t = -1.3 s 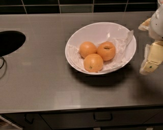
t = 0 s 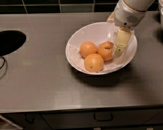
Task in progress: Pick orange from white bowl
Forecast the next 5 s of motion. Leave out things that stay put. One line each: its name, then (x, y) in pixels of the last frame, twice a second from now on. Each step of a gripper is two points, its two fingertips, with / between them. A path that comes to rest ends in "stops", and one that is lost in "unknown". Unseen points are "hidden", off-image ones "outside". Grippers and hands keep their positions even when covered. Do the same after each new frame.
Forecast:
robot gripper: (115, 56)/(108, 21) (110, 57)/(104, 28) (112, 62)/(106, 34) (112, 62)/(105, 32) (110, 61)/(105, 34) (109, 60)/(105, 36) (109, 60)/(104, 38) (108, 60)/(103, 39) (108, 62)/(103, 41) (108, 62)/(103, 43) (107, 61)/(103, 44)

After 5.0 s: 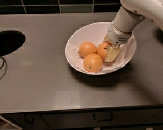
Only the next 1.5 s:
orange: (106, 52) (106, 52) (106, 51) (106, 47)
robot gripper: (107, 61)/(103, 44) (107, 61)/(103, 44) (108, 61)/(103, 43) (109, 57)/(104, 38)

